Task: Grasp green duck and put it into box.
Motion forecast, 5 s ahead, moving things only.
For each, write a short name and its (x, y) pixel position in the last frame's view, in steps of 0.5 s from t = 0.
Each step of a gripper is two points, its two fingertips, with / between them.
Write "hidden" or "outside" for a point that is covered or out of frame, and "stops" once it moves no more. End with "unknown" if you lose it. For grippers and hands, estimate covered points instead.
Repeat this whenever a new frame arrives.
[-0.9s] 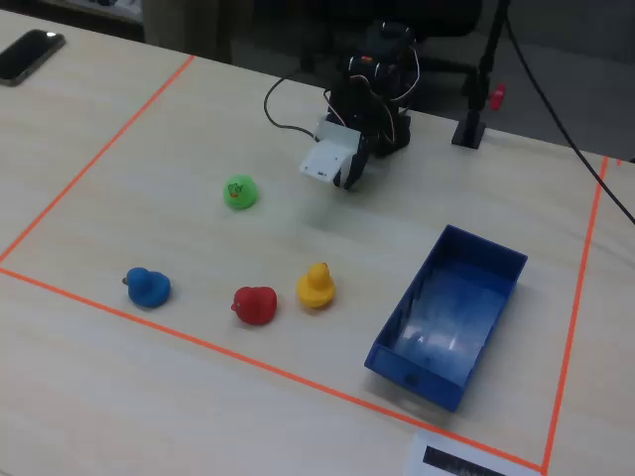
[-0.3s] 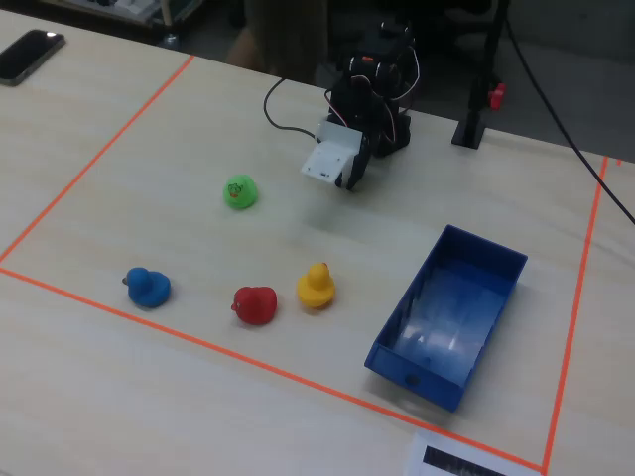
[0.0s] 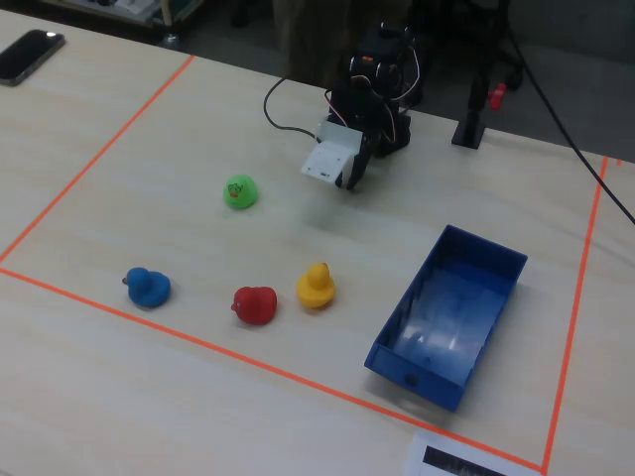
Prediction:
green rubber duck: (240, 191) (240, 191) (240, 191) (240, 191) (240, 191) (236, 190) (296, 186) (360, 203) (410, 236) (459, 269) (479, 282)
gripper: (342, 188)/(345, 189) (330, 181)/(332, 182) (260, 134)/(283, 150) (206, 147)/(232, 174) (219, 176)/(245, 202) (227, 190)/(244, 207) (252, 186)/(256, 190) (425, 227)/(431, 229) (456, 270)/(462, 273) (467, 257)/(514, 274) (342, 164)/(342, 164)

